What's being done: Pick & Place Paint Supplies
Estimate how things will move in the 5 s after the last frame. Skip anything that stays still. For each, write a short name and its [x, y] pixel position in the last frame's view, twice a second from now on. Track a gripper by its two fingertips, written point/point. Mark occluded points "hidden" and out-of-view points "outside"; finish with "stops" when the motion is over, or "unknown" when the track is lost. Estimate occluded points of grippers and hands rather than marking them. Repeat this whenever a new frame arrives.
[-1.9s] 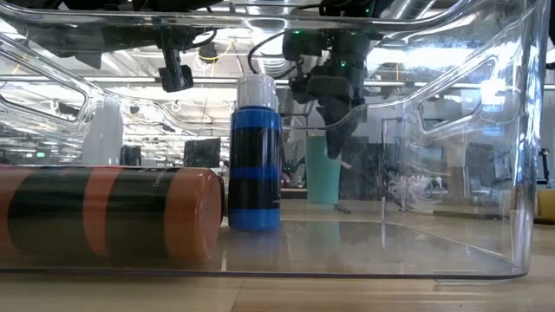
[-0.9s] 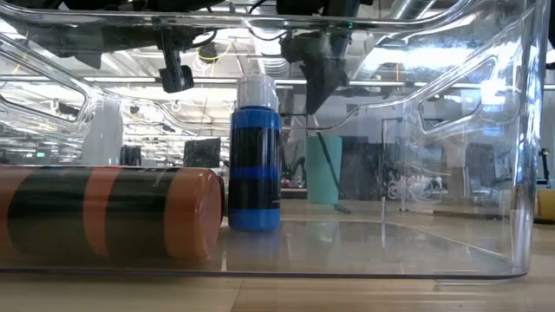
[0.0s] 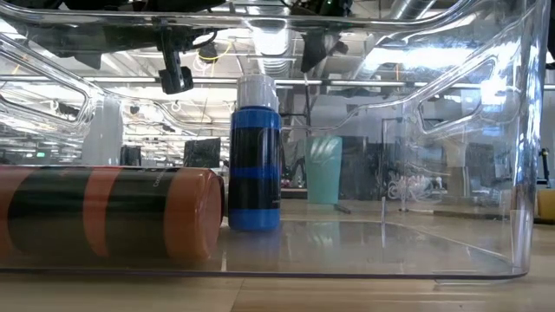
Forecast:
thin paintbrush: [309, 118] [317, 121] [317, 122] [318, 124] [320, 128] [323, 131] [323, 137] [323, 142] [323, 146] hidden hidden
robot's right gripper: [304, 78]/[304, 78] [311, 81]/[311, 81] [311, 79]/[311, 79] [312, 76]/[312, 76] [315, 73]/[315, 73] [316, 93]/[316, 93] [317, 109]/[317, 109] [319, 111]/[319, 111] [317, 114]/[317, 114] [321, 129]/[321, 129] [323, 129]/[325, 129]

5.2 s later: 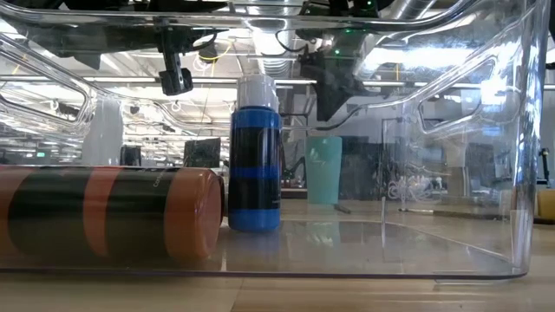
robot's left gripper: [225, 17]/[225, 17] [225, 16]/[225, 16] [230, 22]/[230, 22] [235, 41]/[235, 41] outside outside outside outside outside outside outside
robot's right gripper: [320, 125]/[325, 125] [298, 65]/[308, 69] outside/[313, 2] outside outside outside outside outside outside [365, 20]/[370, 33] [444, 93]/[450, 96]

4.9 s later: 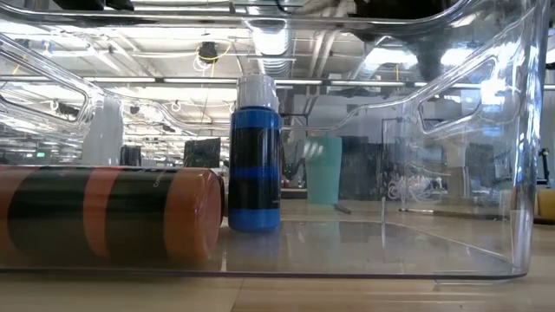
yellow paint bottle: [544, 204] [544, 204] [544, 204] [544, 204] [544, 204] [544, 204] [544, 204] [544, 204] [544, 196] [544, 159] [486, 78]
robot's left gripper: outside outside outside outside outside outside outside outside outside outside [250, 43]/[250, 42]
robot's right gripper: [428, 88]/[433, 91] [459, 125]/[459, 128] [503, 120]/[513, 126] [539, 150]/[541, 153] outside outside outside outside outside [546, 194]/[552, 198] [398, 61]/[407, 78]

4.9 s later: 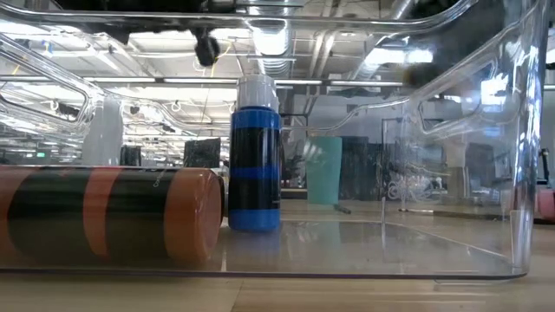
yellow paint bottle: [486, 78] hidden hidden [302, 0] [297, 0] [290, 1] stops
robot's left gripper: [248, 5]/[248, 5] [249, 64]/[249, 64] outside outside outside outside outside outside outside outside outside
robot's right gripper: [424, 89]/[434, 104] outside/[333, 1] outside outside outside/[280, 4] outside/[278, 10] outside/[279, 12] outside/[279, 13] outside/[279, 14] stops

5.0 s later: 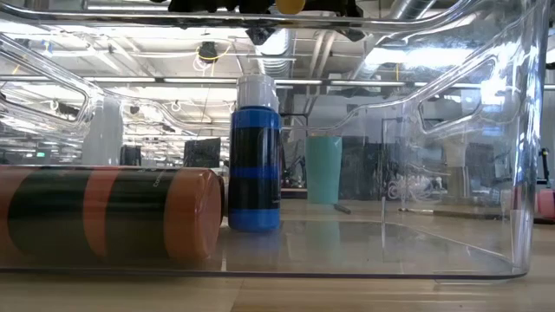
yellow paint bottle: [290, 2] [290, 2] [290, 2] [290, 2] [289, 2] [277, 2] [223, 1] hidden hidden [285, 5] [255, 25]
robot's right gripper: outside/[279, 17] outside/[279, 17] outside/[279, 17] [271, 0]/[278, 20] [271, 1]/[279, 20] outside/[283, 11] outside outside outside outside/[361, 18] outside/[368, 18]

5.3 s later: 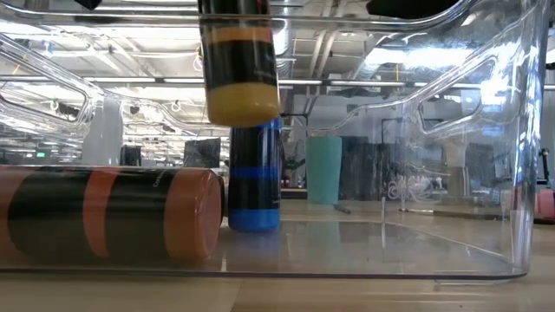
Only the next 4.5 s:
yellow paint bottle: [237, 36] [263, 80] [259, 82] [250, 117] [249, 136] [238, 149] stops
robot's left gripper: outside [271, 23]/[275, 16] [270, 25]/[274, 18] [263, 64]/[267, 59] [255, 97]/[259, 94] [248, 105]/[254, 101] [243, 103]/[256, 91] outside outside outside
robot's right gripper: outside/[367, 19] outside/[368, 19] outside/[370, 17] outside/[374, 13] outside/[374, 14] outside/[374, 13] outside/[374, 13] outside/[375, 14] outside/[360, 25] outside

